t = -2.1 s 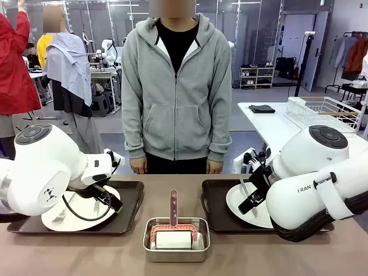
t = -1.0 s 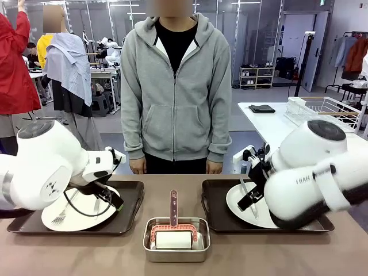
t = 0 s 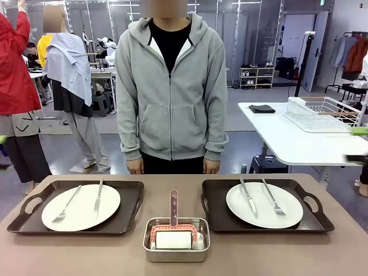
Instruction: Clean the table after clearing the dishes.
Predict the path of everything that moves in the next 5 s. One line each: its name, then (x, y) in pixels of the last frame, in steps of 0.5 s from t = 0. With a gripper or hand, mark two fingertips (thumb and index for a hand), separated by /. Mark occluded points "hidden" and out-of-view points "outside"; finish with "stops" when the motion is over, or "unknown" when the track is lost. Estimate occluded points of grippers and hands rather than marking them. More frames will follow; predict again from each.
dark brown tray: (267, 206) (267, 206) (267, 206) (267, 206) (263, 202) (245, 179) (241, 150) (256, 124) (271, 121) (276, 121) (278, 121)
white plate: (265, 205) (265, 205) (265, 205) (265, 205) (261, 201) (246, 176) (241, 147) (252, 123) hidden (273, 120) (274, 120)
silver knife: (249, 198) (249, 198) (249, 198) (249, 198) (247, 194) (236, 176) (231, 154) hidden hidden hidden (273, 120)
silver fork: (274, 199) (274, 199) (274, 199) (274, 199) (270, 195) (252, 172) (241, 149) hidden hidden hidden (276, 117)
hand on the left: (143, 172)/(139, 175) (161, 172)/(158, 176) (180, 172)/(176, 177) (197, 179)/(192, 187) (205, 186)/(199, 197) (198, 177)/(197, 185) (216, 155)/(215, 163) (250, 133)/(247, 140) outside (281, 122)/(279, 128) (275, 117)/(279, 114)
hand on the right: (204, 171)/(208, 175) (240, 169)/(244, 174) (275, 166)/(280, 172) (306, 173)/(311, 180) (305, 188)/(312, 191) (274, 163)/(280, 164) (251, 135)/(256, 134) (248, 118)/(252, 118) outside outside outside
robot's left gripper: (4, 141)/(11, 165) outside outside outside stops
robot's right gripper: (342, 158)/(348, 132) outside outside outside outside outside (330, 146)/(330, 123) (239, 172)/(231, 166) (234, 188)/(232, 193) (234, 186)/(230, 191) (200, 183)/(199, 190)

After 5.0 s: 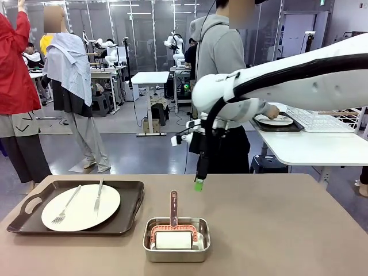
silver knife: (273, 120) hidden hidden hidden hidden hidden (300, 105) (299, 104) (298, 102) (297, 101) hidden
silver fork: (276, 117) hidden (278, 93) hidden hidden hidden hidden hidden hidden hidden hidden
pink lint roller: (174, 228) (174, 228) (174, 228) (174, 228) (174, 228) (173, 227) (173, 227) (186, 199) (203, 163) (222, 138) (250, 152)
hand on the left: (275, 117)/(279, 114) outside (280, 92)/(280, 95) (272, 90)/(270, 95) outside outside (300, 102)/(300, 105) outside outside outside outside
robot's right gripper: (200, 183)/(199, 190) (188, 186)/(190, 191) (181, 197)/(183, 200) (179, 203)/(180, 205) (178, 212)/(178, 212) (173, 212)/(173, 212) (173, 212)/(172, 212) (171, 180)/(169, 180) (190, 122)/(186, 120) (230, 121)/(225, 117) (262, 143)/(258, 139)

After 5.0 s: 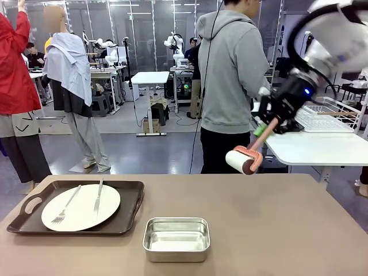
white plate: (274, 120) (274, 120) (274, 120) (274, 120) (274, 119) (276, 114) (279, 110) (280, 106) (279, 103) (293, 95) (320, 88)
silver fork: hidden (296, 82) (296, 93) (298, 98) stops
pink lint roller: (250, 152) (253, 222) (254, 228) (241, 212) (228, 204) (249, 207) (269, 210) (292, 210) (315, 210) (330, 200) (336, 187)
dark gray cloth: hidden hidden hidden (254, 102) hidden hidden (266, 97) (268, 97) (277, 96) (284, 93) hidden
hand on the left: outside (296, 81)/(296, 85) (297, 87)/(297, 91) (295, 93)/(294, 97) (282, 119)/(280, 124) (282, 113)/(280, 118) (282, 107)/(280, 112) (281, 104)/(279, 109) (278, 102)/(275, 107) (287, 95)/(284, 101) (311, 90)/(308, 96)
robot's right gripper: (262, 143)/(258, 139) (271, 225)/(268, 220) (271, 222)/(268, 218) (252, 199)/(249, 195) (237, 198)/(234, 194) (239, 204)/(235, 200) (278, 206)/(275, 201) (305, 201)/(301, 198) (328, 197)/(322, 195) (337, 192)/(330, 192) (348, 172)/(341, 172)

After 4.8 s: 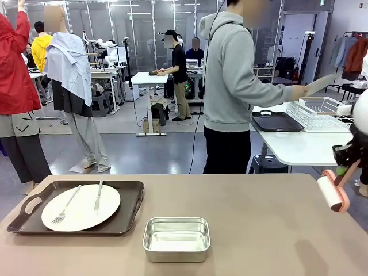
white plate: (317, 86) (324, 92) (330, 99) (333, 102) hidden hidden hidden (333, 102) stops
pink lint roller: (337, 186) (336, 189) (335, 192) (334, 193) (272, 173) (191, 194) (159, 211) (162, 216) (166, 221) (170, 224) (174, 226)
hand on the left: (308, 89)/(305, 94) (315, 93)/(312, 99) (322, 97)/(319, 104) (274, 121)/(269, 127) (245, 137)/(239, 142) outside outside outside outside outside (143, 154)/(139, 159)
hand on the right: outside outside outside (251, 95)/(256, 96) outside outside outside outside outside outside (201, 159)/(204, 164)
robot's right gripper: (345, 175)/(339, 174) (344, 179)/(337, 179) (344, 179)/(337, 178) (344, 179)/(337, 178) (290, 154)/(285, 156) (177, 178)/(174, 184) (156, 197)/(155, 204) (159, 201)/(158, 208) (159, 205)/(158, 209) (168, 205)/(167, 208) (172, 210)/(171, 213)

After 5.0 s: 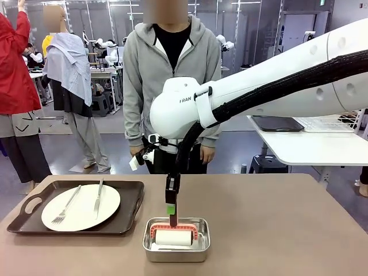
hand on the left: (143, 154)/(139, 159) (153, 160)/(150, 164) (158, 162)/(156, 166) (159, 165)/(156, 169) (152, 169)/(149, 173) (139, 171)/(136, 175) (130, 172)/(126, 176) (123, 172)/(119, 176) (117, 172)/(113, 175) (70, 168)/(62, 172) (36, 189)/(27, 197)
hand on the right: (201, 159)/(204, 164) (212, 165)/(214, 170) (222, 169)/(224, 173) (223, 171)/(226, 175) (215, 171)/(218, 175) (202, 172)/(205, 175) (195, 172)/(198, 175) (190, 172)/(193, 176) (186, 172)/(189, 176) (163, 169)/(166, 175) (137, 188)/(144, 202)
robot's right gripper: (172, 210)/(171, 213) (176, 194)/(171, 209) (178, 191)/(174, 208) (178, 190)/(173, 207) (178, 190)/(173, 207) (188, 173)/(181, 190) (281, 129)/(261, 139) (367, 168)/(342, 156) outside outside outside

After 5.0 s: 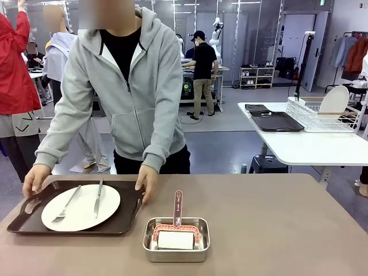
dark brown tray: (78, 208) (116, 185) (163, 159) (214, 131) (251, 116) (267, 115) (275, 119) stops
white plate: (81, 208) (116, 184) (162, 157) (213, 130) (249, 115) (266, 114) (273, 118) stops
silver knife: (98, 198) (126, 178) (165, 155) (213, 128) (248, 114) (264, 113) (273, 117) stops
silver fork: (67, 205) (103, 184) (151, 159) (206, 132) (246, 117) (264, 117) (273, 121) stops
hand on the left: (36, 189)/(27, 197) (73, 174)/(65, 182) (124, 155)/(119, 164) (194, 132)/(192, 141) (248, 119)/(246, 127) (271, 121)/(270, 126) (275, 124)/(280, 126) (275, 121)/(280, 121) (275, 117)/(279, 116) (273, 118)/(277, 118) (271, 120)/(275, 120)
hand on the right: (137, 188)/(144, 202) (161, 169)/(167, 176) (191, 145)/(196, 148) (220, 118)/(224, 119) (234, 106)/(237, 107) outside outside outside outside outside outside
robot's left gripper: outside outside outside (64, 135)/(54, 153) (124, 196)/(114, 190) (122, 193)/(112, 189) (134, 190)/(135, 175) (169, 183)/(176, 171) (174, 193)/(178, 186) (177, 200)/(179, 195) (178, 209)/(180, 206)

